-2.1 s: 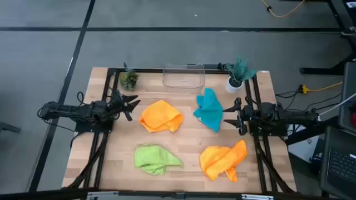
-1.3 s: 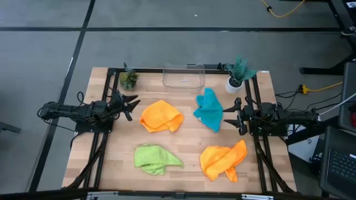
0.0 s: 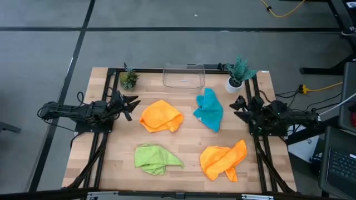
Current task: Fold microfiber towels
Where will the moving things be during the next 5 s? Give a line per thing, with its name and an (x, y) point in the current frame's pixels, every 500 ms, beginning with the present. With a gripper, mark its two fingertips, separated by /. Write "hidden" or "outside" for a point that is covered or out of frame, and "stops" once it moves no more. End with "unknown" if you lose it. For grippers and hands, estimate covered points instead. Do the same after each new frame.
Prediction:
robot's left gripper: (139, 97)/(141, 101) (138, 95)/(140, 98) (136, 93)/(138, 96) (136, 93)/(136, 96) (150, 107)/(151, 112) (159, 121)/(160, 126) (159, 121)/(160, 126) (155, 120)/(157, 125) (156, 122)/(158, 127) stops
robot's right gripper: (234, 112)/(230, 105) (239, 103)/(234, 98) (228, 100)/(224, 95) (193, 117)/(192, 110) (181, 124)/(181, 116) (177, 126)/(177, 118) (178, 122)/(179, 114) (179, 116)/(180, 109) stops

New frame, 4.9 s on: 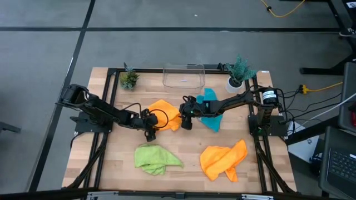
orange microfiber towel: (162, 116) (163, 117) (165, 118) (166, 119) (167, 120) (168, 121) (176, 119) (170, 119) (166, 126) (163, 135) (162, 136)
robot's left gripper: (156, 123)/(158, 129) (158, 125)/(159, 128) (159, 128)/(160, 130) (162, 129)/(162, 130) (162, 128)/(162, 128) (162, 122)/(162, 122) (157, 93)/(157, 93) (150, 100)/(150, 100) (142, 137)/(142, 137) (141, 140)/(141, 140) (140, 133)/(142, 136)
robot's right gripper: (179, 116)/(180, 109) (181, 118)/(182, 111) (180, 118)/(182, 111) (180, 118)/(182, 111) (180, 118)/(182, 111) (183, 113)/(183, 113) (190, 91)/(190, 91) (187, 100)/(187, 99) (184, 135)/(184, 135) (182, 132)/(182, 132) (183, 131)/(184, 127)

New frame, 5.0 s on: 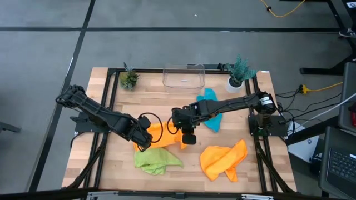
robot's left gripper: (140, 134)/(142, 136) (140, 134)/(142, 136) (142, 145)/(144, 147) (137, 123)/(139, 126) (138, 123)/(140, 125) (150, 125)/(148, 127) (150, 124)/(149, 127) (151, 130)/(150, 133) (151, 130)/(150, 133) (149, 133)/(149, 136) (138, 138)/(138, 141)
robot's right gripper: (183, 132)/(183, 128) (189, 135)/(189, 130) (203, 133)/(203, 128) (211, 127)/(211, 122) (202, 136)/(202, 133) (190, 140)/(190, 136) (182, 144)/(183, 138) (178, 151)/(179, 144) (178, 151)/(181, 144) (182, 147)/(186, 141) (184, 144)/(184, 144)

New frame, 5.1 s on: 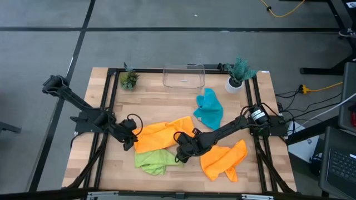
orange microfiber towel: (164, 135) (164, 135) (164, 135) (163, 134) (161, 126) (166, 110) (165, 100) (164, 108) (162, 117) (161, 100) (163, 104)
robot's left gripper: (137, 139)/(138, 141) (138, 137)/(139, 139) (140, 136)/(140, 138) (143, 136)/(143, 136) (134, 114)/(134, 114) (131, 97)/(131, 97) (127, 80)/(127, 80) (131, 98)/(131, 98) (127, 119)/(127, 119) (128, 89)/(128, 89) (127, 108)/(127, 108)
robot's right gripper: (184, 144)/(184, 143) (184, 144)/(184, 144) (183, 145)/(183, 145) (184, 145)/(184, 145) (186, 126)/(186, 126) (195, 104)/(195, 104) (198, 86)/(198, 86) (194, 100)/(194, 100) (193, 121)/(193, 121) (193, 85)/(193, 85) (192, 106)/(192, 106)

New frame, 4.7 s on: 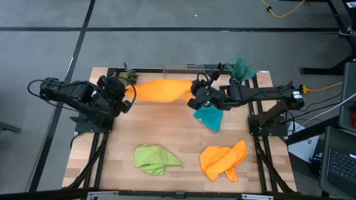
orange microfiber towel: (162, 91) (163, 113) (163, 125) (162, 123) (162, 123) (162, 123) (162, 123) (162, 123) (162, 121) (161, 119) (160, 117)
robot's left gripper: (128, 90)/(128, 90) (129, 122)/(129, 122) (132, 134)/(132, 134) (129, 122)/(129, 122) (131, 118)/(131, 118) (129, 116)/(131, 118) (134, 120)/(136, 123) (133, 132)/(135, 135) stops
robot's right gripper: (192, 83)/(192, 83) (192, 122)/(192, 122) (193, 134)/(193, 134) (194, 114)/(194, 114) (192, 110)/(193, 110) (189, 111)/(192, 107) (173, 130)/(174, 125) (183, 123)/(186, 119) (180, 126)/(184, 123) (178, 116)/(181, 112) (169, 114)/(172, 110)

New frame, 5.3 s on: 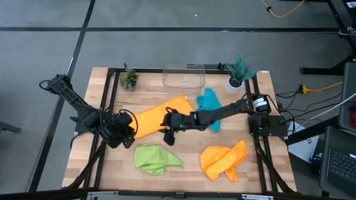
orange microfiber towel: (161, 117) (161, 117) (161, 117) (161, 117) (161, 117) (161, 117) (161, 117) (160, 119) (157, 132) (158, 139) (163, 136)
green microfiber towel: (156, 159) (156, 159) (170, 159) (186, 159) (197, 155) (206, 152) stops
orange microfiber towel: (224, 161) (224, 161) (224, 161) (225, 161) (231, 160) (236, 159) stops
robot's left gripper: (135, 130)/(137, 133) (135, 122)/(137, 125) (136, 118)/(138, 121) (136, 117)/(138, 120) (137, 119)/(139, 122) (137, 120)/(139, 123) (134, 115)/(135, 118) (131, 101)/(133, 104) (131, 101)/(133, 104) (131, 103)/(133, 105) (132, 105)/(133, 108)
robot's right gripper: (158, 130)/(159, 125) (148, 150)/(148, 144) (162, 160)/(163, 154) (195, 161)/(195, 155) (217, 156)/(217, 150) (195, 150)/(197, 144) (150, 146)/(152, 140) (132, 131)/(135, 126) (140, 144)/(141, 139) (164, 173)/(163, 168) (174, 160)/(173, 154)

